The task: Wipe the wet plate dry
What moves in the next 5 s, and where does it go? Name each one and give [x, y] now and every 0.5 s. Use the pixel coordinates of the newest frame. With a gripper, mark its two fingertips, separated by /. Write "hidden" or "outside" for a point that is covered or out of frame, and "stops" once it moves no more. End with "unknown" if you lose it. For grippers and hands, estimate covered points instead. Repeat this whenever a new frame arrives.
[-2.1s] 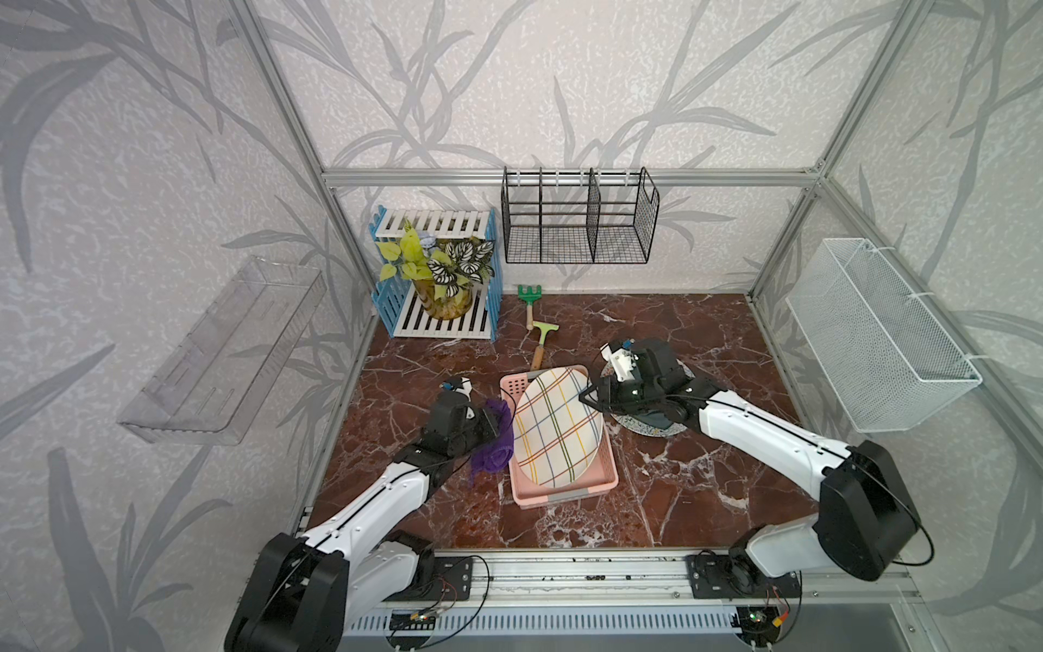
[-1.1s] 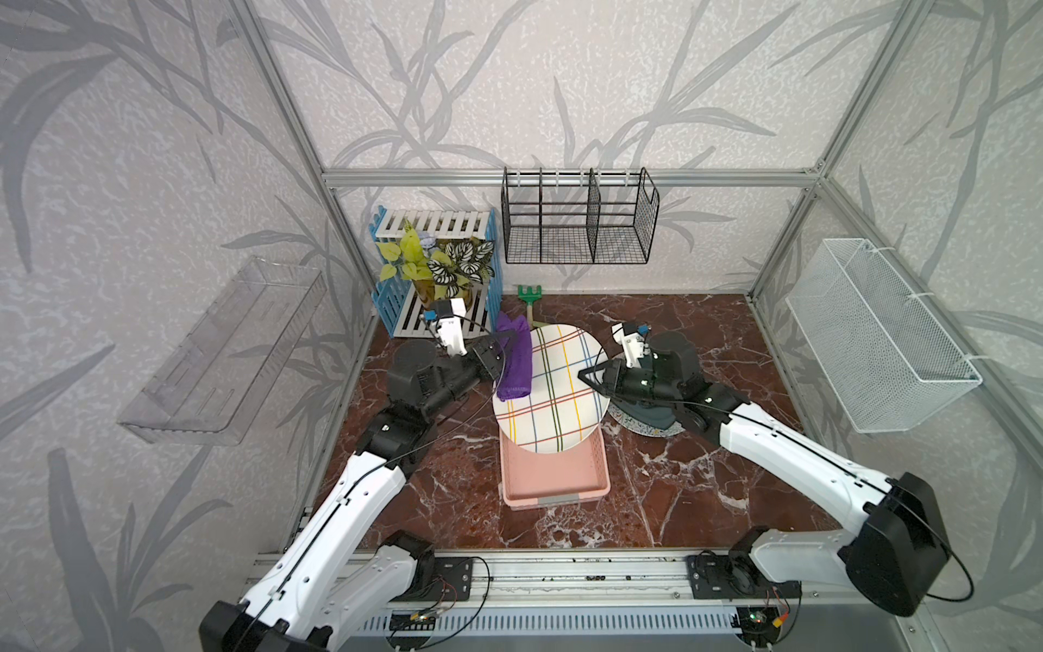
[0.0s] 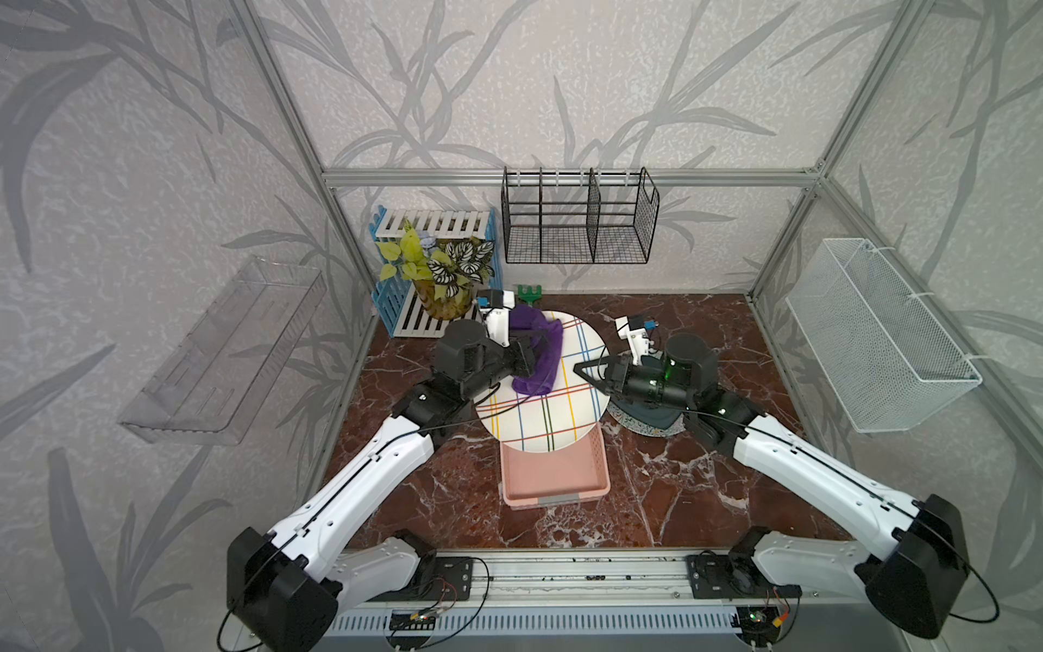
white plaid plate: [543, 381] [577, 347] [541, 383] [575, 352] [574, 355] [593, 341] [572, 361] [613, 333] [628, 303] [575, 308] [568, 300]
purple cloth: [535, 349] [556, 364] [559, 349] [572, 369] [582, 359] [605, 370] [594, 337] [551, 324] [522, 328] [512, 316] [532, 314]
left gripper: [543, 337]/[544, 342] [570, 357]/[572, 362] [571, 338]/[572, 343] [585, 364]/[587, 369] [598, 353]/[600, 358] [623, 366]/[623, 371] [604, 326]/[606, 331] [562, 319]/[564, 324] [506, 306]/[509, 311] [495, 290]/[499, 295] [515, 292]/[519, 296]
right gripper: [574, 367]/[575, 372] [607, 339]/[609, 344] [577, 368]/[579, 373] [610, 346]/[611, 351] [610, 348]/[611, 353] [626, 337]/[628, 342] [609, 352]/[610, 357] [640, 331]/[642, 336] [666, 310]/[667, 315] [619, 310]/[621, 315] [614, 304]/[615, 309]

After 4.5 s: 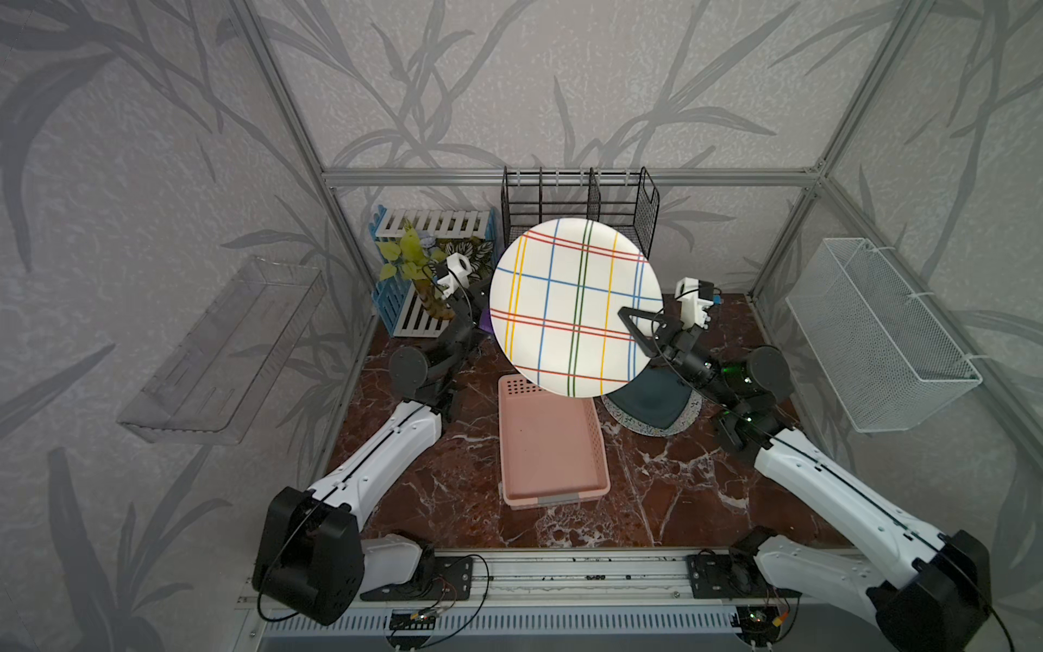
white plaid plate: [575, 308] [568, 300] [568, 283] [601, 246] [626, 277] [594, 318] [573, 347] [592, 323] [590, 320] [579, 340] [588, 339]
purple cloth: [512, 316] [532, 314] [556, 315] [573, 323] [511, 298] [543, 310] [564, 324] [574, 353] [577, 342] [574, 331] [562, 336]
left gripper: [495, 290]/[499, 295] [515, 292]/[520, 296] [540, 300]/[545, 303] [558, 313]/[563, 318] [502, 272]/[505, 277] [555, 288]/[558, 293] [580, 307]/[582, 312] [587, 337]/[589, 342] [588, 325]/[589, 330] [585, 316]/[587, 321] [573, 319]/[574, 324]
right gripper: [619, 310]/[621, 315] [614, 304]/[615, 309] [615, 291]/[617, 296] [643, 263]/[645, 268] [661, 289]/[663, 294] [629, 318]/[631, 323] [607, 340]/[609, 345] [624, 322]/[626, 327] [624, 318]/[626, 323] [613, 334]/[615, 339] [619, 335]/[621, 340]

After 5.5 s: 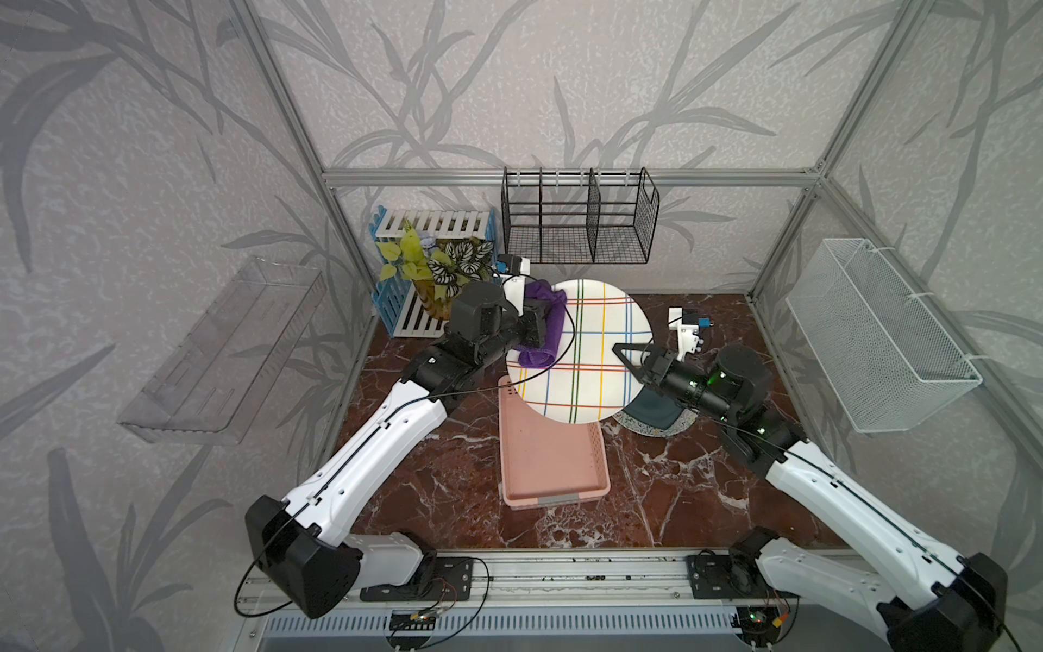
white plaid plate: [579, 350] [591, 349] [637, 303] [608, 298] [596, 276] [596, 286] [619, 255] [674, 291] [688, 346] [669, 380] [654, 388]
purple cloth: [543, 323] [589, 338] [533, 336] [546, 315] [573, 325] [586, 317] [596, 336] [531, 306] [478, 340] [467, 365] [469, 366]
left gripper: [552, 303]/[554, 308] [599, 324]/[601, 329] [523, 313]/[526, 318] [537, 295]/[540, 300] [559, 310]/[564, 315] [567, 295]/[572, 300] [581, 321]/[586, 326] [533, 273]/[537, 277] [476, 312]/[480, 317] [462, 338]/[466, 341] [462, 341]/[467, 344]
right gripper: [613, 346]/[614, 350] [626, 344]/[627, 349] [673, 315]/[675, 319] [646, 307]/[648, 312] [637, 289]/[639, 294] [639, 298]/[641, 303] [656, 272]/[657, 277] [704, 306]/[705, 310] [711, 356]/[713, 361] [693, 384]/[694, 389] [679, 391]/[681, 396]

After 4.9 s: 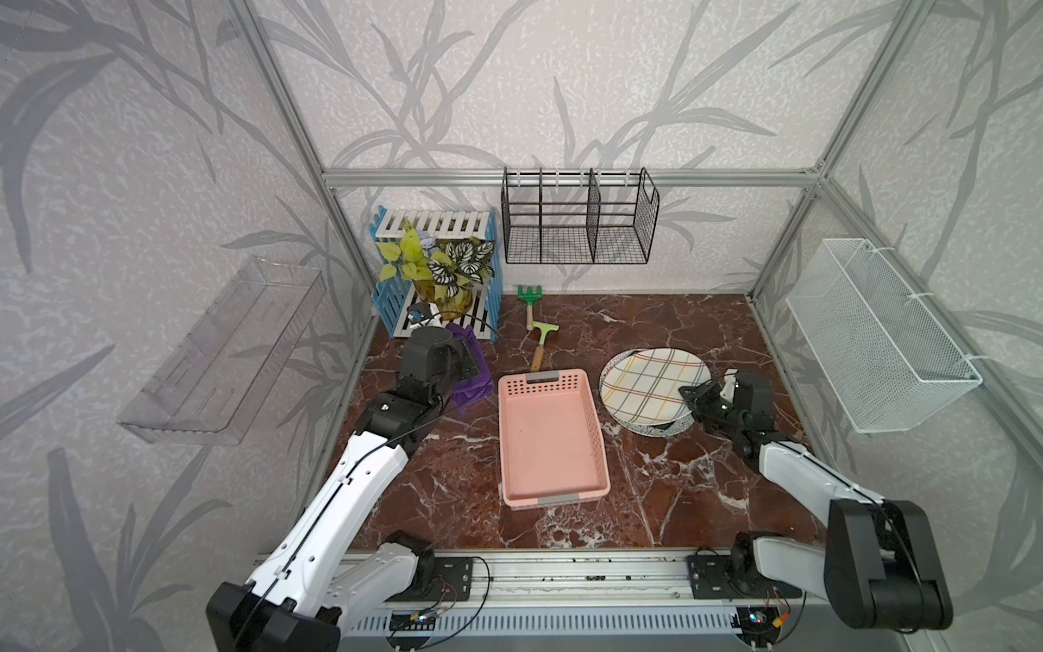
purple cloth: [469, 365] [466, 368] [466, 372] [468, 388] [471, 410] stops
left gripper: [463, 341]/[468, 344] [460, 342]/[464, 346] [460, 346]/[464, 349] [464, 360]/[474, 362] [460, 377]/[482, 378] [442, 378]/[469, 382] [392, 406]/[454, 391] [376, 417]/[450, 394] [382, 416]/[451, 393] [390, 408]/[454, 393] [396, 403]/[460, 393]
right gripper: [680, 388]/[681, 393] [676, 403]/[678, 407] [673, 401]/[681, 417] [687, 382]/[697, 403] [700, 372]/[709, 394] [716, 366]/[719, 389] [710, 379]/[710, 398] [694, 383]/[691, 402] stops

